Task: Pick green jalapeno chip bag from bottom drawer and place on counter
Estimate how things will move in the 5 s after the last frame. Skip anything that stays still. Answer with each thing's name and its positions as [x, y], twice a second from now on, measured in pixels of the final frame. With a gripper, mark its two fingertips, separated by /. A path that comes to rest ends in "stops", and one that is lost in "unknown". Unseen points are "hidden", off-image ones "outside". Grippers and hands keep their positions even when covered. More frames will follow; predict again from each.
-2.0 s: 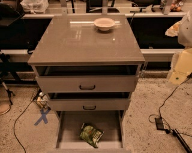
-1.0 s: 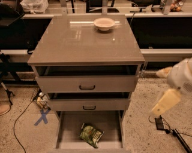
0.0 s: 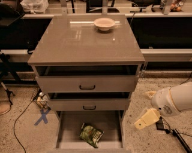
robot gripper with yellow fingers: [134, 126]/[144, 94] [126, 128]/[137, 100] [117, 129]/[130, 104] [109, 130]/[123, 107] [101, 131]/[115, 110] [100, 133]/[113, 113] [98, 134]/[111, 116] [96, 137]/[109, 121] [94, 138]/[107, 121] [91, 139]/[105, 123] [87, 140]/[100, 125]

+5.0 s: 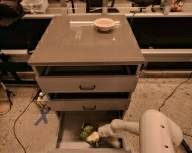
green jalapeno chip bag: [91, 135] [91, 135] [90, 136] [91, 135] [95, 131] [100, 127] [103, 127] [105, 124] [108, 121] [110, 121] [112, 121]
robot gripper with yellow fingers: [87, 140]/[100, 125] [87, 138]/[97, 127] [87, 137]/[94, 129] [88, 135]/[92, 130] [93, 130]/[96, 127] [98, 127]/[101, 123] [101, 126]/[103, 123] [103, 124]/[106, 121] [106, 122]/[109, 119] [109, 123]/[111, 119] [110, 123]/[113, 118]

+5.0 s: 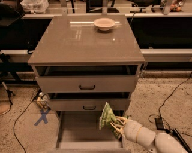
green jalapeno chip bag: [112, 121] [113, 113] [113, 103] [111, 95] [109, 89] [98, 64] [84, 42] [74, 32] [65, 25] [64, 25] [66, 27]
robot gripper with yellow fingers: [110, 123]/[113, 118] [112, 116]/[114, 111] [112, 107]/[114, 102] [110, 100]/[113, 94] [108, 94]/[111, 88] [97, 69]/[99, 62] [84, 47]/[86, 39] [74, 35]/[75, 28] [66, 28]/[67, 22] [65, 27]/[66, 21] [67, 28]/[68, 21]

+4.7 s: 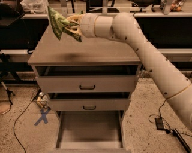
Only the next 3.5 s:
green jalapeno chip bag: [64, 25] [67, 27] [69, 30] [71, 34] [73, 42] stops
robot gripper with yellow fingers: [65, 27]/[66, 20] [68, 29]/[69, 22] [70, 31]/[71, 24] [72, 37]/[74, 22] [73, 49]/[77, 12] [73, 50]/[79, 9] [78, 46]/[86, 4] [87, 42]/[98, 0]

